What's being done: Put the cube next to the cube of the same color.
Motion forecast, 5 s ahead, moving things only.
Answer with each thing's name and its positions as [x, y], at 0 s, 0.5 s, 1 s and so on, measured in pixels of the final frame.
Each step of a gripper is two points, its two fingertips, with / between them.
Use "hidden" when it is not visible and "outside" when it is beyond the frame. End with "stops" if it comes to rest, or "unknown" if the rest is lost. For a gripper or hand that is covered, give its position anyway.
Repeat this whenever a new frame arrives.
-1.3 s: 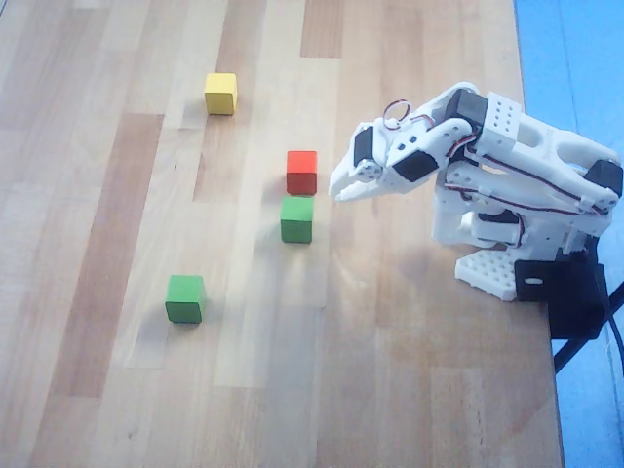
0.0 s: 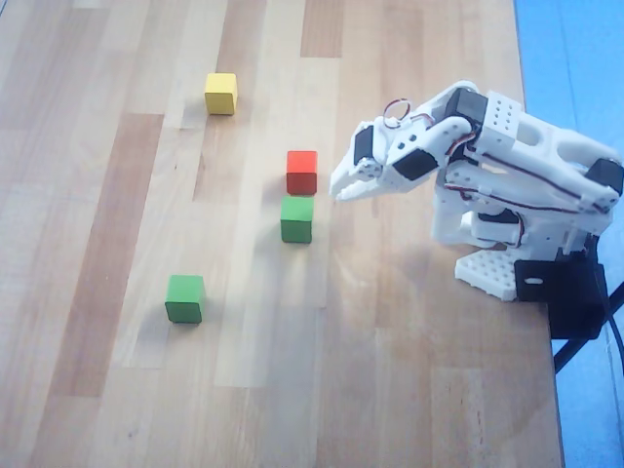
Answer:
green cube: [297, 219] [297, 219] [297, 219] [297, 219] [298, 219] [280, 191] [228, 181] [199, 202] [195, 227] [191, 253] [191, 261]
white robot gripper: [331, 194]/[336, 200] [306, 199]/[331, 202] [281, 205]/[326, 204] [267, 211]/[323, 208] [272, 214]/[320, 213] [259, 183]/[301, 184] [206, 170]/[251, 177] [178, 191]/[222, 200] [174, 219]/[217, 225] [171, 246]/[213, 250] [161, 256]/[214, 261]

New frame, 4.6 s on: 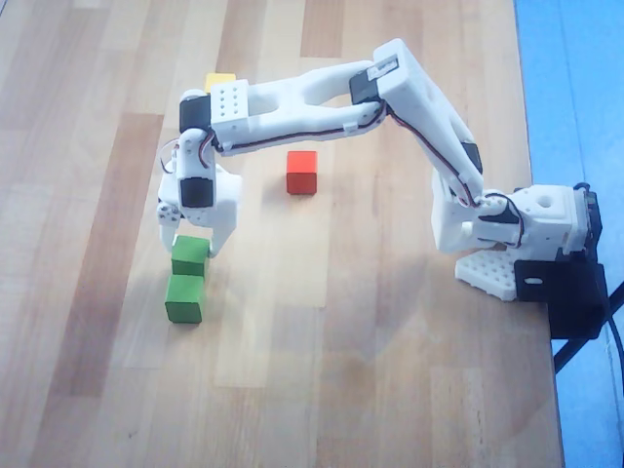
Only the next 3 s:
white robot gripper: [171, 252]/[212, 255] [158, 258]/[215, 262] [153, 245]/[220, 252] [177, 159]/[232, 176] [259, 142]/[284, 156] [314, 182]/[323, 191] [329, 211]/[336, 217]

